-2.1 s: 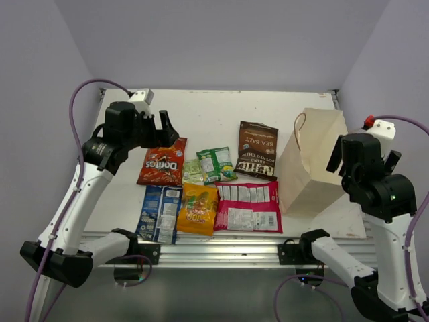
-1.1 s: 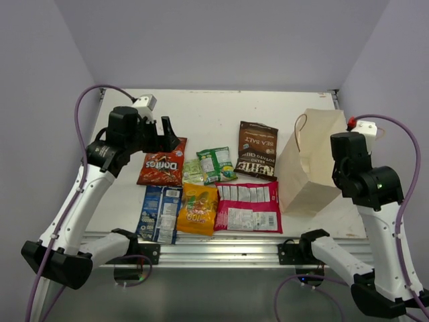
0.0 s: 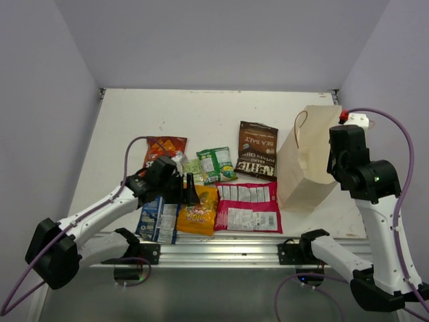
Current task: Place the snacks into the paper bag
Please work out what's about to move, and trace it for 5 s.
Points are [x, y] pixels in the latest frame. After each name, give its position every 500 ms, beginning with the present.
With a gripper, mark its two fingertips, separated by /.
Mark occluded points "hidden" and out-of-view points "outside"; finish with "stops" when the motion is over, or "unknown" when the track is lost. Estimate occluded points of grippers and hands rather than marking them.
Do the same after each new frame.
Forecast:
orange snack pouch: [198, 209] [215, 181] [265, 116] [317, 109] [314, 150] [303, 171] stops
pink snack bag: [248, 207] [249, 207] [249, 207] [249, 207] [249, 207] [249, 207] [249, 207] [249, 207] [248, 205] [251, 169] [278, 110]
robot's left gripper: [185, 202]/[199, 202] [198, 193]/[198, 193] [263, 85]/[263, 85] [323, 114]/[323, 114] [314, 137]/[322, 140] [285, 116]/[302, 123] [200, 196]/[221, 203] [216, 206]/[236, 215] [226, 213]/[227, 214] [249, 148]/[249, 148] [270, 96]/[270, 96]

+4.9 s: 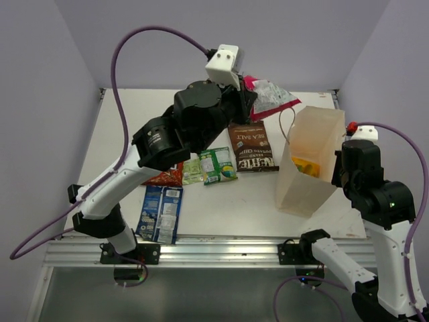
pink snack bag: [266, 99] [315, 144] [305, 130] [332, 118] [317, 129] [296, 137] [300, 139] [297, 137] [292, 136] [303, 149] [300, 159]
robot's left gripper: [256, 94]/[256, 94] [314, 133]/[314, 133] [317, 116]/[317, 116] [339, 108]/[339, 108] [339, 118]/[339, 118] [328, 140]/[328, 140] [332, 157]/[333, 158] [332, 158]/[334, 162] [324, 153]/[327, 157] [318, 136]/[335, 155] [266, 103]/[293, 123]

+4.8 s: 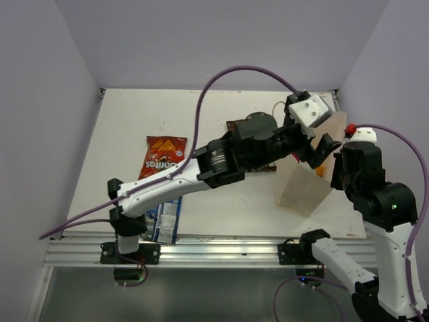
brown Kettle chips bag: [252, 146] [252, 146] [252, 146] [252, 146] [252, 146] [248, 147] [278, 82] [306, 78] [308, 128] [303, 142] [304, 145]
robot's left gripper: [319, 116]/[339, 141] [179, 100]/[207, 101] [211, 138]/[232, 141] [237, 146]/[256, 150] [233, 149]/[253, 153] [243, 152]/[244, 152] [261, 75]/[261, 75] [312, 82]/[312, 82] [318, 143]/[318, 143] [304, 156]/[307, 159] [274, 101]/[309, 121]

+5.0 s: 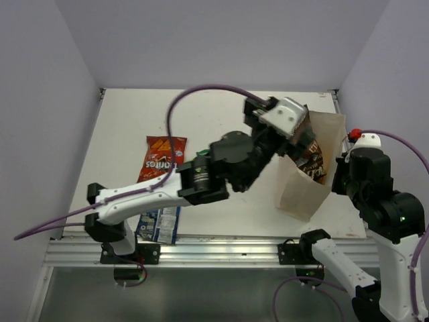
brown Kettle chips bag: [304, 145] [304, 145] [303, 145] [302, 145] [301, 146] [302, 146] [300, 155] [301, 158] stops
green snack bag: [217, 165] [217, 165] [217, 165] [216, 163] [214, 159] [272, 76] [308, 131] [317, 160] stops
red Doritos bag: [163, 161] [163, 161] [163, 161] [163, 161] [163, 161] [163, 161] [163, 161] [163, 161] [163, 161] [163, 161] [169, 145]
robot's left gripper: [274, 101]/[308, 121] [195, 145]/[219, 151] [191, 169]/[213, 173] [201, 171]/[221, 175] [212, 164]/[213, 164] [269, 78]/[269, 78] [307, 153]/[307, 153] [295, 146]/[308, 159] [176, 92]/[204, 94] [141, 146]/[164, 145] [154, 163]/[154, 163]

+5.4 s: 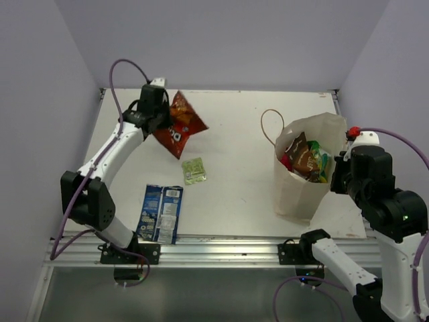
red Doritos bag: [177, 125] [301, 80] [317, 131] [315, 154] [313, 153] [313, 154] [312, 154] [312, 154] [312, 154] [311, 155] [311, 159]
blue snack bag: [160, 214] [160, 214] [160, 214] [160, 214] [160, 214] [160, 214] [160, 214] [164, 207] [220, 143] [298, 95] [321, 152]
robot's left gripper: [170, 121]/[170, 121] [289, 71]/[289, 71] [317, 152]/[317, 152] [304, 158]/[304, 158] [297, 123]/[319, 140] [177, 157]/[203, 158] [154, 204]/[178, 200] [168, 211]/[171, 210] [213, 130]/[213, 130] [326, 117]/[327, 117] [318, 162]/[318, 162]

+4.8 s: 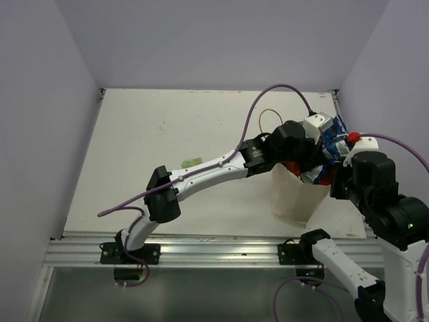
blue snack bag: [325, 150] [313, 156] [310, 153] [310, 152] [310, 152] [310, 152] [310, 152] [312, 152] [309, 155] stops
small light green packet: [194, 171] [194, 171] hidden [194, 171] [194, 171] [196, 168] [257, 117] [305, 163] [304, 174] stops
robot's left gripper: [325, 161]/[326, 161] [304, 166]/[305, 166] [303, 132]/[326, 151] [183, 113]/[208, 113] [184, 165]/[205, 166] [195, 169]/[196, 169] [253, 121]/[253, 121] [307, 159]/[307, 159] [299, 131]/[321, 151] [250, 135]/[276, 145] [261, 154]/[275, 159]

